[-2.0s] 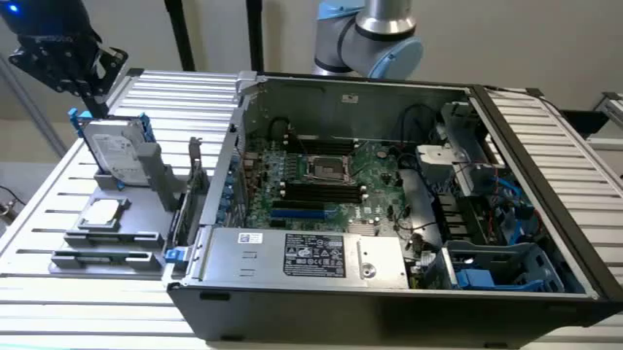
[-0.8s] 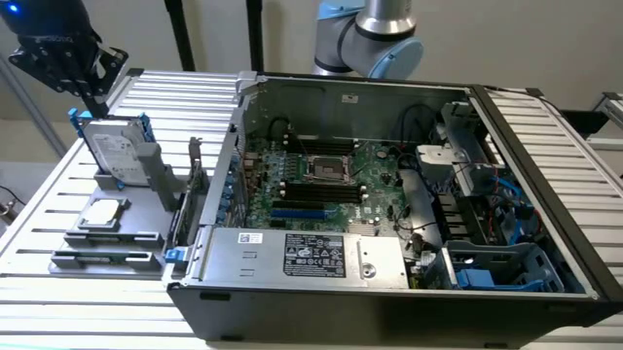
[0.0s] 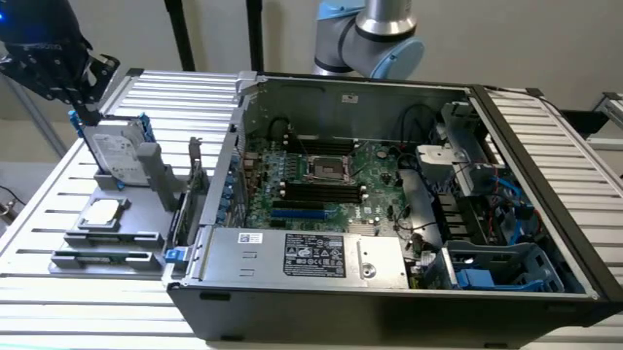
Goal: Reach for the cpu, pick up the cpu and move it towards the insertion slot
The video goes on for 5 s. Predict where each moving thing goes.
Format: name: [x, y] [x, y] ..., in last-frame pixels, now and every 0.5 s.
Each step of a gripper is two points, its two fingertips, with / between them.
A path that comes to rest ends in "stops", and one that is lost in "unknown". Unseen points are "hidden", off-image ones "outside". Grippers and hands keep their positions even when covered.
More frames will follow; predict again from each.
gripper: [91, 125]/[91, 125] [79, 133]/[79, 133] [63, 137]/[63, 137] [53, 140]/[52, 140] [53, 141]/[52, 141] [58, 141]/[47, 141] [66, 141]/[40, 141] [74, 143]/[34, 142] [78, 148]/[37, 147] [81, 152]/[41, 152] [85, 157]/[46, 156]

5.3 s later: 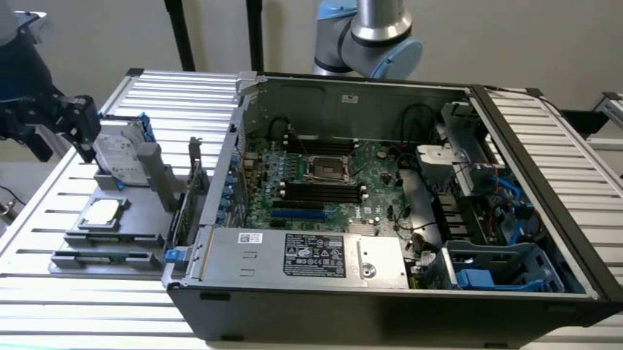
gripper: [88, 159]/[49, 159] [92, 164]/[53, 163] [94, 168]/[57, 167] [97, 172]/[60, 171] [100, 176]/[63, 175] [102, 180]/[66, 179] [104, 184]/[69, 183] [107, 188]/[72, 187] [109, 192]/[74, 191] [110, 197]/[76, 196] [111, 201]/[77, 200]

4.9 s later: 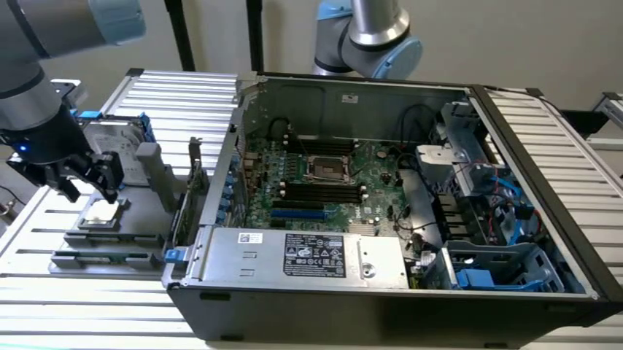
gripper: [111, 201]/[77, 200] [113, 204]/[79, 203] [115, 208]/[81, 207] [116, 210]/[83, 209] stops

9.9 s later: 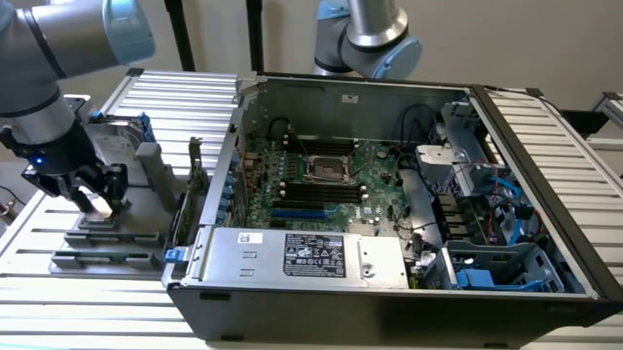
silver square CPU: [101, 208] [98, 204] [93, 197] [89, 189] [84, 179] [85, 169] [94, 159] [103, 149] [111, 139] [125, 133] [142, 129]
gripper: [115, 210]/[88, 209] [113, 206]/[86, 206] [108, 199]/[80, 199] [104, 191]/[75, 190] [100, 181]/[70, 181] [98, 172]/[67, 171] [105, 161]/[73, 161] [117, 151]/[84, 151] [129, 141]/[95, 141] [144, 133]/[109, 132] [160, 127]/[125, 126]

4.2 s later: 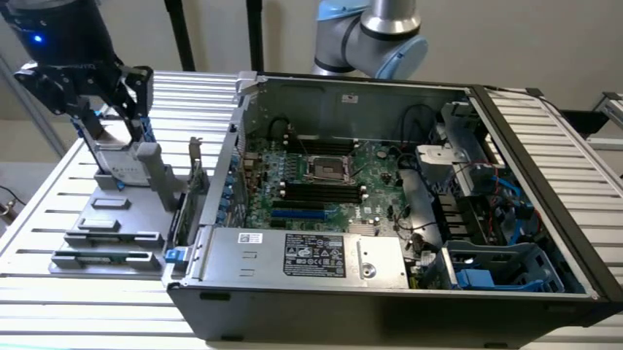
silver square CPU: [115, 135] [132, 131] [149, 127] [166, 123] [184, 120] [202, 119] [220, 119] [237, 118] [254, 117] [264, 115] [272, 113]
gripper: [135, 138]/[101, 137] [150, 130]/[115, 129] [166, 125]/[132, 124] [184, 122]/[150, 121] [202, 120]/[168, 119] [219, 119]/[185, 119] [237, 119]/[203, 118] [254, 119]/[220, 118] [270, 119]/[237, 118] [283, 116]/[249, 115] [291, 113]/[258, 112]

